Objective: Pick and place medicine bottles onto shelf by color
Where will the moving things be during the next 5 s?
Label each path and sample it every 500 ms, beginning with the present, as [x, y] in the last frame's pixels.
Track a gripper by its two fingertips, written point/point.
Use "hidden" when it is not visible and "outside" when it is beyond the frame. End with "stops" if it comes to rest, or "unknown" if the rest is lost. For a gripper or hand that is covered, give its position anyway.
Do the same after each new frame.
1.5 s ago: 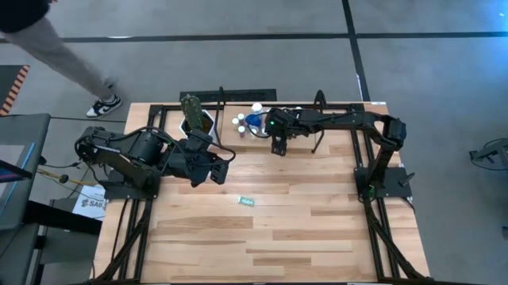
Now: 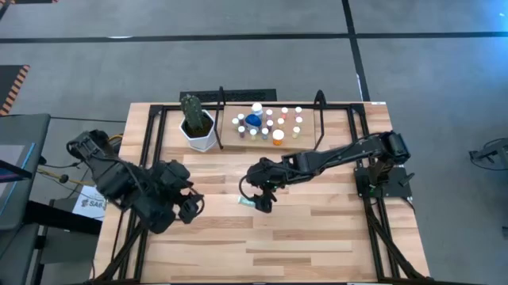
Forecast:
teal bottle with white cap: [246, 201] [246, 201] [246, 201] [246, 201] hidden hidden hidden hidden hidden [245, 155] [273, 115]
robot's left gripper: [194, 184]/[203, 195] [194, 208]/[205, 217] [191, 215]/[202, 224] [188, 216]/[198, 226] [188, 216]/[199, 225] [194, 216]/[204, 225] [192, 221]/[202, 230] [189, 221]/[200, 230] [189, 221]/[200, 229] [205, 197]/[215, 207] [229, 131]/[242, 141]
robot's right gripper: [248, 200]/[250, 182] [243, 202]/[247, 185] [240, 207]/[246, 192] [245, 206]/[249, 193] [251, 201]/[252, 194] [245, 186]/[246, 180] [243, 203]/[244, 193] [243, 203]/[245, 194] [245, 199]/[246, 195] [242, 164]/[244, 159] [261, 119]/[261, 112]

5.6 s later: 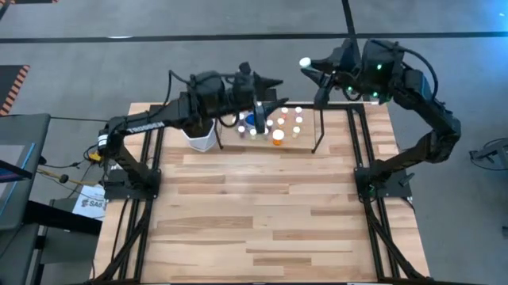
teal bottle with white cap: [306, 66] [298, 75] [290, 84] [287, 90] [287, 96] [284, 112] [280, 128] [279, 133] [280, 133] [283, 131] [285, 129]
robot's left gripper: [283, 84]/[288, 100] [294, 77]/[300, 92] [296, 85]/[300, 96] [298, 91]/[300, 94] [298, 94]/[300, 98] [286, 114]/[288, 118] [280, 138]/[281, 142] [279, 140]/[280, 144] [282, 140]/[283, 144] [282, 139]/[283, 144] [282, 133]/[283, 142]
robot's right gripper: [300, 71]/[304, 65] [287, 85]/[287, 78] [284, 91]/[283, 84] [284, 94]/[283, 88] [292, 101]/[290, 89] [304, 110]/[305, 97] [281, 131]/[282, 118] [277, 143]/[277, 129] [277, 141]/[277, 128] [277, 138]/[277, 131] [282, 136]/[282, 130]

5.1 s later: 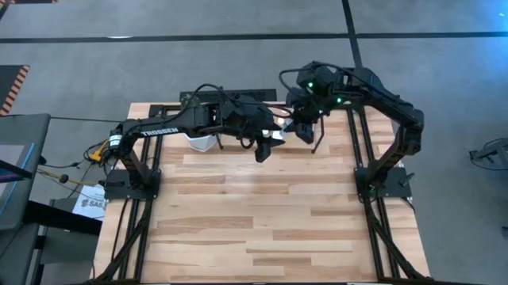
robot's left gripper: [282, 131]/[284, 142] [273, 132]/[278, 143] [267, 132]/[271, 141] [263, 133]/[269, 141] [264, 132]/[269, 140] [263, 132]/[268, 140] [263, 132]/[269, 140] [263, 132]/[269, 140] [263, 131]/[268, 140] [263, 131]/[268, 139] [220, 117]/[225, 127]
robot's right gripper: [283, 133]/[284, 127] [299, 119]/[301, 114] [296, 135]/[299, 130] [290, 138]/[293, 134] [288, 141]/[292, 137] [288, 139]/[293, 136] [287, 141]/[292, 138] [286, 141]/[291, 139] [284, 141]/[291, 137] [285, 140]/[294, 133] [291, 134]/[297, 125]

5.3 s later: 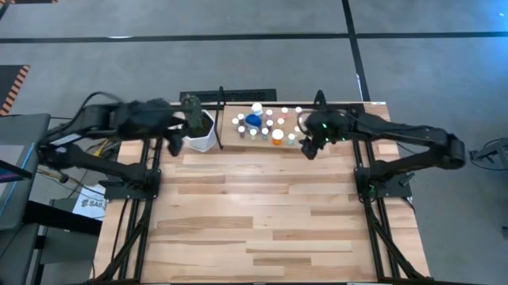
robot's left gripper: [189, 122]/[194, 130] [187, 133]/[190, 140] [196, 138]/[198, 145] [200, 144]/[201, 150] [199, 144]/[202, 149] [198, 150]/[202, 154] [199, 151]/[203, 155] [198, 149]/[200, 152] [193, 144]/[195, 147] stops
robot's right gripper: [298, 141]/[304, 132] [293, 146]/[298, 137] [291, 147]/[295, 140] [293, 150]/[297, 143] [295, 152]/[299, 146] [297, 155]/[301, 149] [297, 155]/[301, 149] [303, 152]/[306, 146] [315, 146]/[317, 140] [328, 140]/[328, 134] [331, 133]/[332, 128]

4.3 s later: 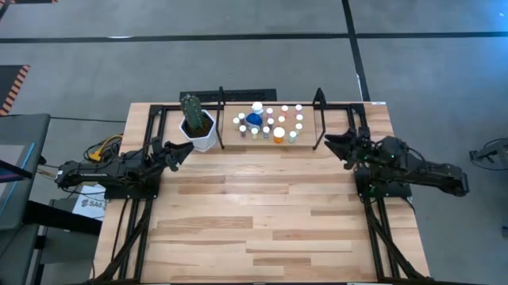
robot's right gripper: [323, 142]/[324, 136] [332, 136]/[332, 130] [330, 130]/[333, 126] stops

